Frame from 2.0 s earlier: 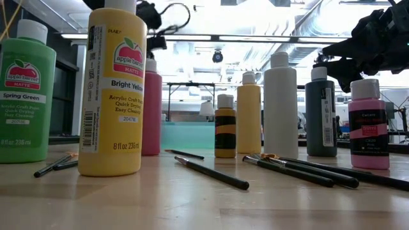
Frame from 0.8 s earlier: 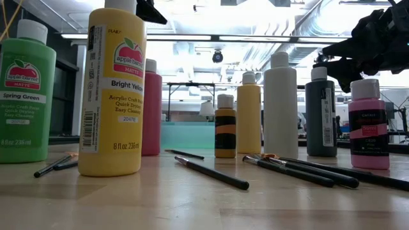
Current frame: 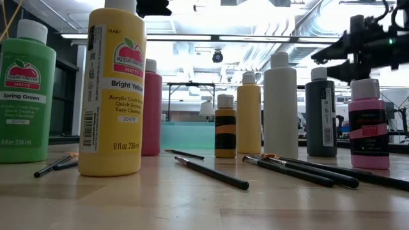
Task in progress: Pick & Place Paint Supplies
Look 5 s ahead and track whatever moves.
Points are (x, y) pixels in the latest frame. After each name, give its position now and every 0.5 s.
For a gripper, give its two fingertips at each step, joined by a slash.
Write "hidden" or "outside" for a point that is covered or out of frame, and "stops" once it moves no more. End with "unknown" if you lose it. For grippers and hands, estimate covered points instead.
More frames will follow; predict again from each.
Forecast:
small orange paint bottle: hidden hidden hidden hidden hidden hidden hidden hidden hidden (315, 68) (275, 45)
robot's left gripper: (171, 12)/(168, 3) (171, 13)/(168, 4) (171, 12)/(167, 5) (171, 12)/(167, 5) (171, 12)/(167, 5) (171, 12)/(167, 5) (171, 12)/(167, 5) (171, 12)/(167, 5) (171, 12)/(167, 5) (172, 13)/(169, 5) (195, 10)/(191, 1)
robot's right gripper: (312, 56)/(317, 68) (322, 61)/(334, 69) (342, 110)/(360, 115) (328, 122)/(343, 121) (324, 141)/(348, 137) (321, 146)/(343, 138) (321, 146)/(340, 139) (331, 149)/(337, 147) (330, 131)/(335, 131) (315, 74)/(318, 77) (282, 44)/(283, 49)

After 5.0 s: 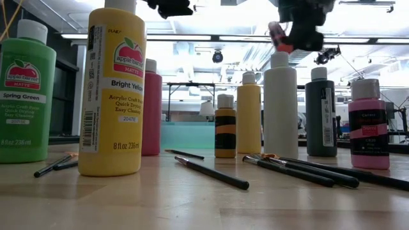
small orange paint bottle: (281, 38) (199, 141) stops
large red paint bottle: (147, 109) (147, 109) (147, 109) (147, 109) (147, 109) (147, 109) (147, 109) (147, 109) (147, 109) (150, 106) (162, 92)
small ochre paint bottle: (225, 127) (216, 128) (225, 136) (233, 144) (242, 153) (237, 153) (232, 153) stops
black paintbrush with silver ferrule: (212, 173) (212, 173) (208, 172) (203, 171) (199, 171) stops
thin black paintbrush with orange bristles: (185, 154) (185, 154) (182, 154) (178, 154) stops
robot's left gripper: (193, 11)/(189, 2) (207, 17)/(201, 5) (205, 18)/(198, 7) (192, 37)/(186, 27) (203, 74)/(196, 69) (206, 107)/(196, 105) (213, 92)/(205, 92) (180, 74)/(167, 67) (161, 58)/(140, 47) (159, 73)/(139, 64) (151, 71)/(142, 66)
robot's right gripper: (285, 45)/(285, 50) (247, 50)/(247, 51) (239, 52)/(239, 53) (252, 38)/(253, 41) (271, 32)/(272, 35) (275, 34)/(276, 38) (275, 35)/(276, 38) (275, 35)/(276, 38) (276, 36)/(278, 39) (280, 39)/(281, 42) (281, 40)/(281, 43)

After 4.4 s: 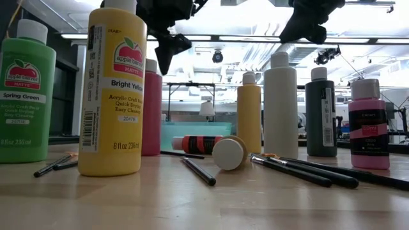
large red paint bottle: (147, 109) (160, 95) (173, 81) (185, 66) (189, 105) (200, 117) (199, 118) stops
robot's left gripper: (161, 72)/(141, 63) (153, 71)/(141, 65) (158, 48)/(149, 43) (181, 44)/(177, 43) (187, 84)/(185, 83) (201, 92)/(200, 93) (193, 95)/(192, 95) (192, 95)/(191, 95) (194, 95)/(192, 94) (191, 94)/(190, 94) (180, 78)/(175, 75)
robot's right gripper: (279, 39)/(280, 42) (281, 40)/(281, 43) (280, 39)/(281, 42) (280, 39)/(281, 42) (279, 39)/(281, 42) (279, 40)/(280, 43) (279, 41)/(280, 44) (273, 43)/(274, 46) (272, 44)/(274, 47) stops

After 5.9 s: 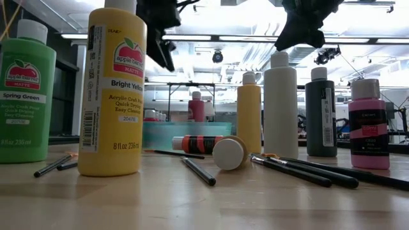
small orange paint bottle: (199, 144) (199, 144) (199, 144) (199, 144) (199, 144) (198, 144) (190, 134) (178, 91) (168, 104) (163, 115) (164, 118)
robot's left gripper: (173, 70)/(166, 66) (170, 111)/(163, 110) (171, 136)/(161, 137) (181, 137)/(172, 139) (183, 143)/(173, 143) (181, 142)/(175, 143) (173, 130)/(168, 130) (169, 78)/(164, 79) (167, 86)/(160, 87) (163, 100)/(156, 101) (166, 102)/(158, 103)

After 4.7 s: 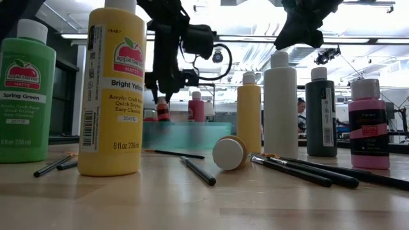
small orange paint bottle: (164, 117) (163, 121) (159, 128) stops
robot's left gripper: (165, 101)/(157, 101) (165, 107)/(157, 107) (162, 113)/(154, 113) (166, 113)/(150, 112) (175, 95)/(158, 96) (178, 59)/(165, 63) (165, 16)/(158, 20) outside outside/(149, 0) stops
robot's right gripper: (274, 45)/(275, 48) (274, 45)/(275, 48) (273, 44)/(275, 47) (273, 44)/(275, 47) (273, 44)/(275, 47) (281, 29)/(281, 34) (323, 9)/(315, 26) (371, 32)/(351, 56) (368, 76)/(365, 92) (361, 91)/(367, 104) (362, 98)/(367, 105)

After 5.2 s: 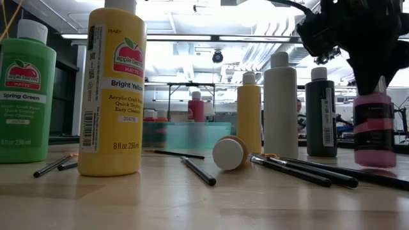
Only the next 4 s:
small pink paint bottle: (374, 123) (338, 84) (302, 44) (271, 28) (244, 24) (230, 22) (235, 14) (238, 8) hidden
robot's left gripper: outside/(149, 1) outside (194, 5)/(187, 2) (232, 2)/outside (235, 20)/(237, 13) (230, 26)/(231, 22) (231, 25)/(232, 22) outside outside
robot's right gripper: (365, 92)/(370, 99) (350, 18)/(352, 29) (300, 8)/(301, 16) (264, 12)/(267, 19) (238, 4)/(240, 12) (236, 4)/(239, 13) outside/(262, 10) outside outside

